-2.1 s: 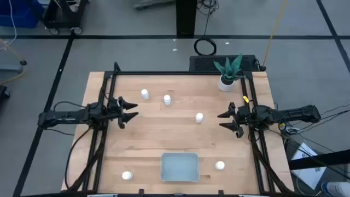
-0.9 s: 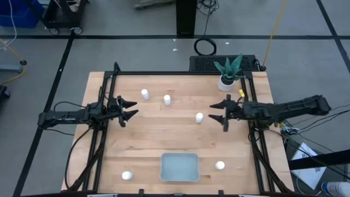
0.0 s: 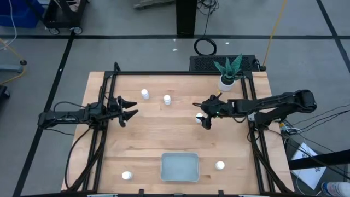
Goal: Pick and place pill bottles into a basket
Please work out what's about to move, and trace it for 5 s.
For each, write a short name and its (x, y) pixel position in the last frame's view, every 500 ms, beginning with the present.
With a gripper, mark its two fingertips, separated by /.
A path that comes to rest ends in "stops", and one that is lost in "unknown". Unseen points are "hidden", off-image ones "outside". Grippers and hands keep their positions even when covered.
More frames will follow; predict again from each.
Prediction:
white pill bottle: (199, 118) (199, 118) (199, 118) (199, 118) (196, 115) (193, 115) (201, 126) (198, 149) (183, 154) (182, 158) (182, 161)
robot's right gripper: (196, 117)/(199, 107) (195, 119)/(199, 109) (197, 119)/(201, 110) (197, 118)/(200, 111) (194, 116)/(196, 111) (194, 116)/(195, 110) (206, 130)/(205, 123) (203, 151)/(200, 143) (184, 157)/(183, 149) (181, 162)/(181, 155) (179, 163)/(180, 157)

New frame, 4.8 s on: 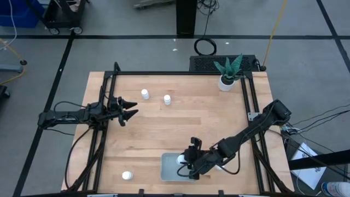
robot's right gripper: (180, 162)/(181, 155) (180, 165)/(181, 159) (181, 165)/(182, 159) (184, 164)/(185, 158) (183, 165)/(184, 158) (181, 166)/(182, 157) (187, 165)/(188, 153) (209, 162)/(213, 153) (215, 166)/(220, 157) (218, 169)/(223, 161) (217, 169)/(222, 162)

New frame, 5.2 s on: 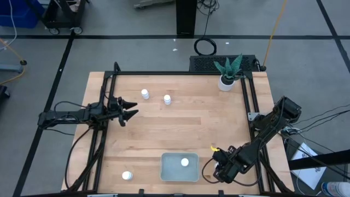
white pill bottle: (219, 165) (217, 164) (216, 157) (215, 145) (213, 133) (209, 122) (199, 129) (187, 143) (177, 151) (176, 157) (180, 166)
robot's right gripper: (218, 169)/(221, 163) (216, 165)/(219, 161) (216, 159)/(219, 154) (215, 149)/(217, 143) (214, 137)/(216, 130) (213, 124)/(217, 118) (201, 143)/(201, 136) (190, 146)/(190, 139) (177, 155)/(177, 148) (180, 159)/(180, 152) (185, 170)/(183, 162)

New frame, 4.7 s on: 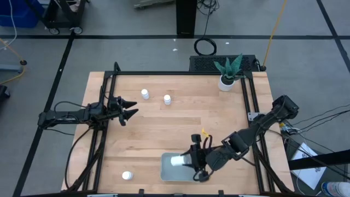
white pill bottle: (178, 161) (181, 170) (183, 175) hidden hidden hidden hidden hidden hidden hidden hidden
robot's right gripper: (182, 164)/(181, 156) (185, 176)/(183, 168) (188, 176)/(187, 169) (189, 174)/(189, 167) (191, 174)/(191, 168) (192, 172)/(192, 165) (190, 173)/(190, 166) (189, 174)/(189, 167) (190, 175)/(190, 167) (190, 176)/(190, 165) (187, 163)/(188, 152)

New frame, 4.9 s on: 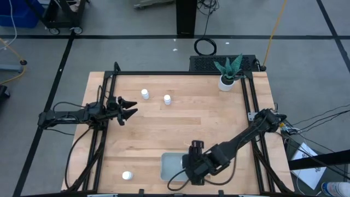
robot's left gripper: (137, 103)/(138, 109) (135, 98)/(136, 104) (133, 91)/(137, 96) (141, 83)/(147, 88) (139, 80)/(146, 83) (141, 83)/(148, 86) (139, 84)/(149, 90) (141, 88)/(149, 94) (143, 90)/(149, 94) (143, 92)/(148, 95) (147, 95)/(151, 100)
robot's right gripper: (189, 168)/(189, 157) (187, 140)/(191, 129) (191, 131)/(194, 119) (200, 132)/(201, 120) stops

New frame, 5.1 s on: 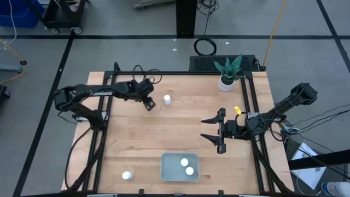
white pill bottle: hidden (145, 100) (146, 114) (147, 129) (151, 135) (157, 141) (165, 153) (168, 160) (172, 165) (173, 167) (173, 169)
robot's left gripper: (147, 95)/(151, 99) (148, 96)/(150, 101) (146, 104)/(146, 110) (148, 124)/(146, 131) (148, 128)/(146, 135) (159, 135)/(157, 143) (168, 147)/(166, 155) (172, 158)/(169, 165) (178, 161)/(176, 168) (178, 164)/(176, 171) (178, 166)/(175, 173)

